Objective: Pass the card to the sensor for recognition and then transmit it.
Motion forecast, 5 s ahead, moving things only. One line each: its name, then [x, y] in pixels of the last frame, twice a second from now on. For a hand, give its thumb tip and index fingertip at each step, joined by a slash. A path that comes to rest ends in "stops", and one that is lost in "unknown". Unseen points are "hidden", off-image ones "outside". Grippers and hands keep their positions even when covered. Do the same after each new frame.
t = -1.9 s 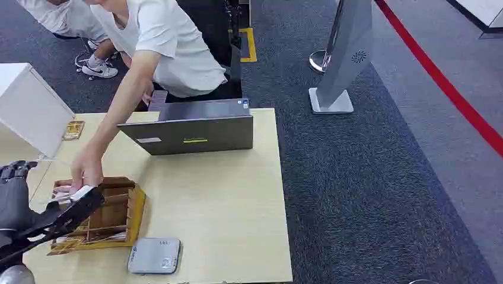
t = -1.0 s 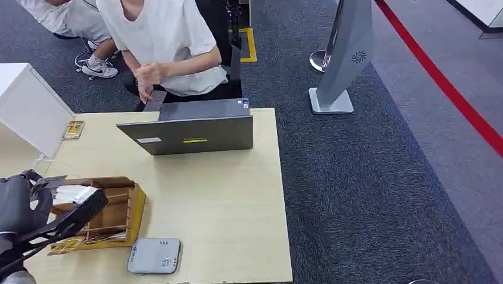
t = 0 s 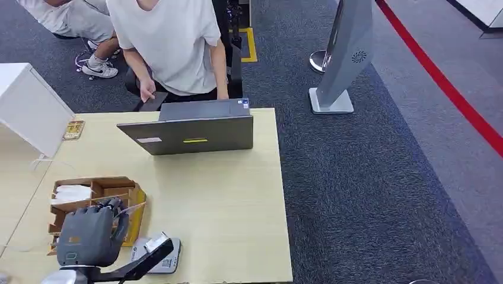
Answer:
white card: [128, 210] [130, 223] [136, 235] [125, 223] [102, 197] [63, 163] [64, 128] [85, 114] [115, 123] [126, 129] [126, 129]
robot hand: [123, 214]/[117, 205] [128, 226]/[123, 216] [135, 236]/[130, 227] [127, 221]/[122, 214] [110, 192]/[103, 187] [75, 157]/[66, 152] [64, 132]/[57, 125] [81, 134]/[54, 88] [104, 171]/[75, 104] [112, 243]/[99, 182] [106, 281]/[98, 224]
human hand on the right: [219, 104]/[223, 112] [204, 101]/[210, 107] [155, 97]/[158, 105] [119, 103]/[119, 114] [107, 118]/[105, 129] [79, 93]/[70, 114] [74, 102]/[67, 116] [92, 106]/[83, 107] [130, 94]/[124, 95] [188, 95]/[193, 101] [220, 104]/[228, 110]
background person's hand: outside outside outside outside outside outside outside outside [110, 20]/[110, 27] [103, 35]/[101, 43] [90, 49]/[86, 57]

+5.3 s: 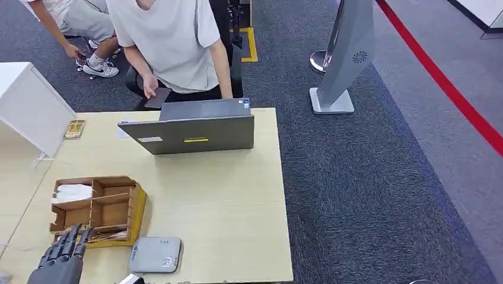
robot hand: [98, 283]/[90, 228] [88, 277]/[72, 223] [80, 267]/[54, 214] [98, 257]/[77, 206] [102, 254]/[84, 203] [95, 256]/[77, 205] [92, 256]/[73, 207] [93, 259]/[75, 209] [95, 259]/[77, 209] [100, 257]/[82, 208] [103, 256]/[86, 207]
human hand on the right: [223, 105]/[229, 113] [222, 105]/[228, 113] [227, 107]/[233, 115] [234, 108]/[238, 117] stops
background person's hand: [83, 53]/[79, 60] [83, 51]/[78, 58] [83, 50]/[78, 57] [83, 51]/[78, 58] [84, 52]/[79, 59] [88, 52]/[82, 59] [89, 51]/[83, 58] stops

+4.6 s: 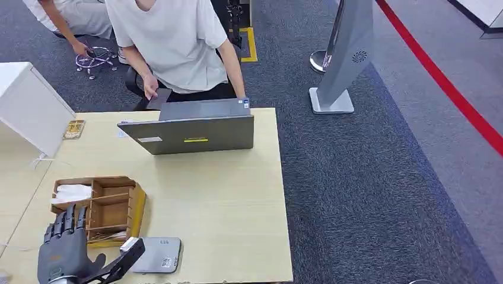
gold-brown patterned card: hidden hidden hidden hidden hidden [102, 236] hidden hidden [96, 248] [96, 248] [100, 246]
wooden organizer box: [97, 213] [97, 213] [97, 213] [95, 215] [92, 217] [89, 219] [89, 220] [89, 220] [89, 220] [90, 220] [97, 219]
robot hand: [101, 256]/[84, 207] [104, 257]/[87, 207] [105, 256]/[89, 207] [103, 251]/[91, 215] [102, 246]/[94, 223] [101, 241]/[97, 231] [102, 218]/[90, 185] [104, 195]/[84, 138] [100, 236]/[86, 175] [81, 278]/[72, 226] [68, 274]/[45, 223]
human hand on the right: [237, 109]/[241, 118] [237, 109]/[241, 118] [237, 109]/[241, 118] [237, 109]/[241, 118] [237, 109]/[241, 118] [237, 109]/[241, 118] [188, 100]/[190, 112] [138, 91]/[138, 107] [98, 128]/[94, 144] [83, 168]/[78, 184] [90, 176]/[88, 191]

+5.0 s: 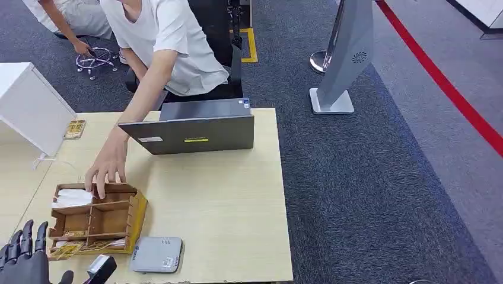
gold-brown patterned card: [100, 246] [100, 246] [100, 246] [100, 246] [100, 246] [100, 246] [99, 241] [97, 231] [96, 221] [97, 203] [74, 144]
robot hand: [68, 274]/[45, 223] [88, 265]/[69, 215] [104, 259]/[89, 210] [105, 258]/[90, 209] [98, 259]/[83, 209] [99, 256]/[90, 221] [98, 245]/[95, 235] [95, 235]/[92, 225] [93, 225]/[89, 216] [90, 209]/[84, 202] [71, 150]/[66, 141]
human hand on the right: [90, 176]/[88, 191] [104, 151]/[102, 163] [112, 137]/[110, 147] [112, 137]/[110, 147] [112, 137]/[110, 147] [112, 137]/[110, 147] [108, 140]/[106, 151] [97, 147]/[95, 160] [85, 155]/[85, 170] [79, 155]/[79, 173] [70, 128]/[69, 139]

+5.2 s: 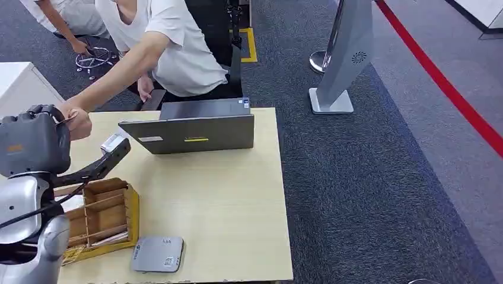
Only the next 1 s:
gold-brown patterned card: [64, 120] [72, 162] [78, 169]
robot hand: [63, 127]/[59, 117] [80, 152]/[58, 94] outside
human hand on the right: [66, 117]/[64, 126] [72, 151]/[71, 170] [82, 165]/[82, 188]

